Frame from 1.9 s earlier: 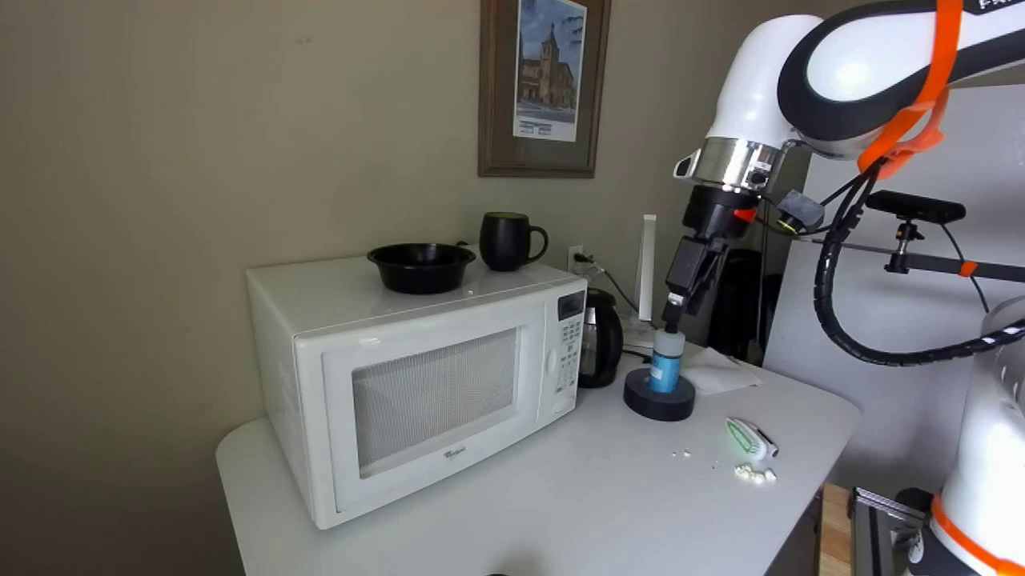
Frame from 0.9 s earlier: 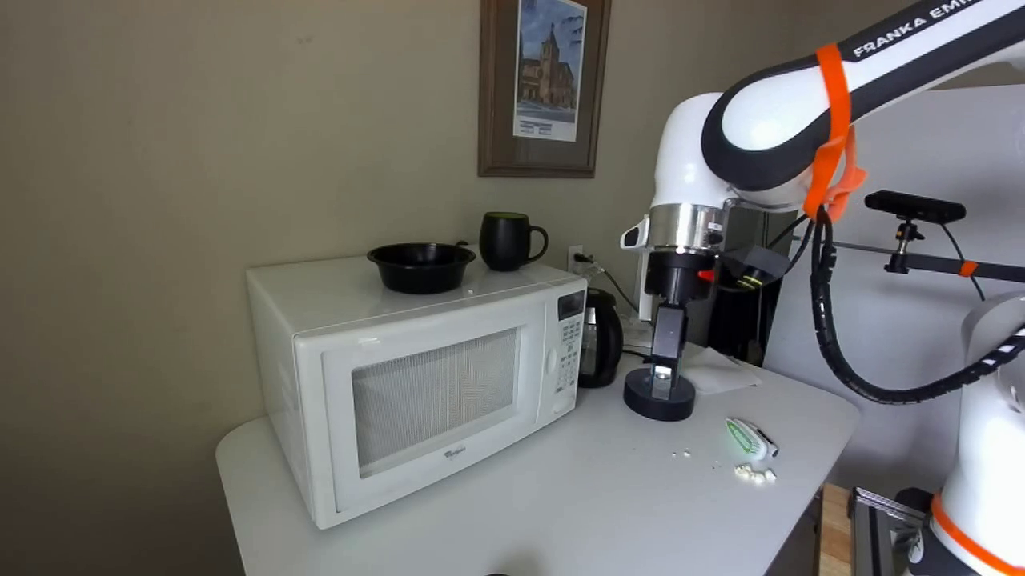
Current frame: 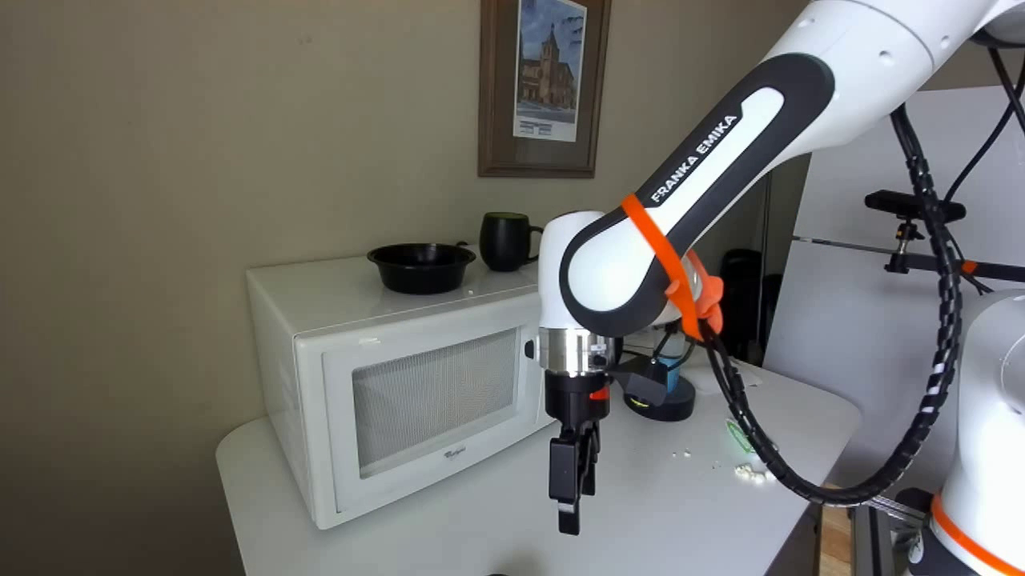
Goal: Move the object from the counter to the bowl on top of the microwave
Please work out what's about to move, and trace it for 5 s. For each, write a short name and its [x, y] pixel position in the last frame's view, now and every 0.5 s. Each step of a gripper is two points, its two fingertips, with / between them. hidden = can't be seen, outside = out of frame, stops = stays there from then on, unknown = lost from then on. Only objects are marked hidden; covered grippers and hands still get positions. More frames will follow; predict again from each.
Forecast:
black snack bag: [497, 574] [497, 574] [497, 574] [497, 574] [497, 574] [497, 574] [497, 574] hidden hidden [459, 554] [435, 486]
gripper: [586, 494]/[572, 531] [560, 527]/[543, 566] [535, 545]/outside [525, 552]/outside [520, 552]/outside [511, 570]/outside outside outside outside [465, 556]/[465, 557] [452, 431]/[452, 432]

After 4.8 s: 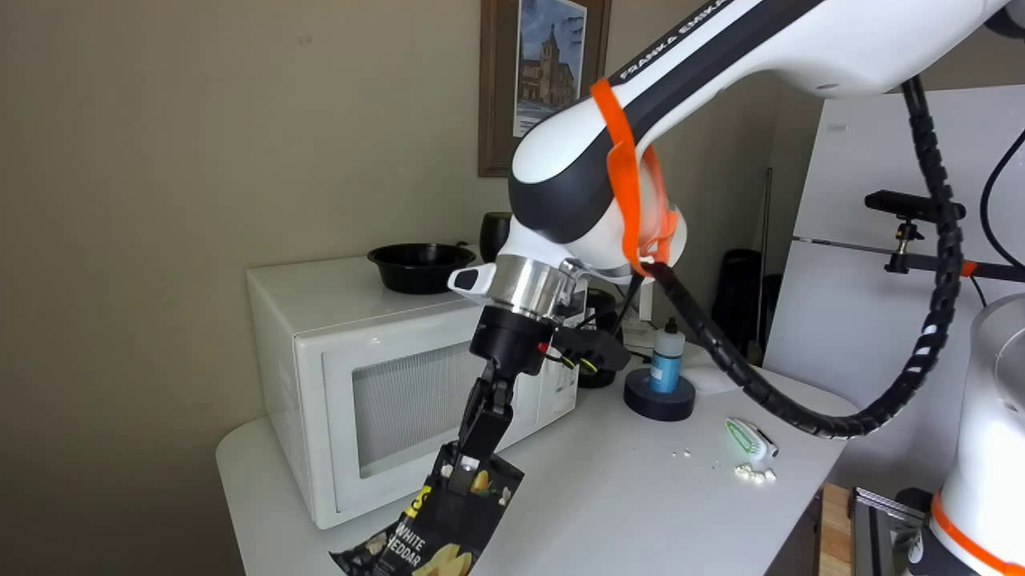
black snack bag: [434, 534] [436, 413] [439, 291] [413, 166] [432, 158] [441, 175] [450, 193] [460, 217] [452, 222] [445, 226] [436, 243]
gripper: [458, 496]/[458, 497] [470, 305]/[470, 305] [473, 254]/[473, 254] [436, 136]/[435, 136] [444, 135]/[443, 135] [449, 160]/[448, 159] [457, 170]/[456, 169] [466, 192]/[465, 191] [454, 200]/[453, 199] [455, 201]/[454, 201] [451, 227]/[450, 227]

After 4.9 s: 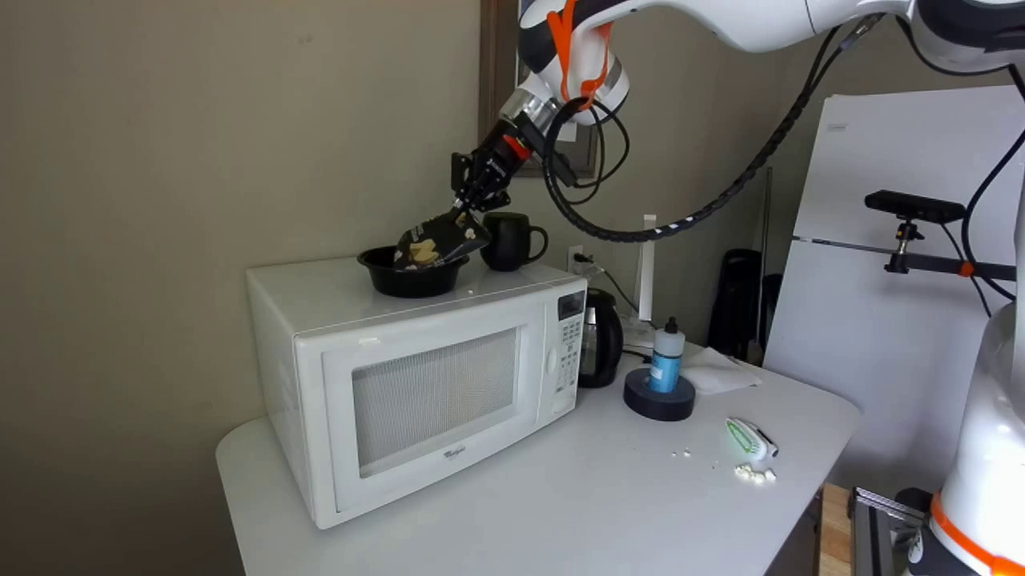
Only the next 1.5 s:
gripper: [452, 225]/[451, 224] [448, 231]/[437, 224] [464, 212]/[432, 192] [487, 186]/[453, 163]

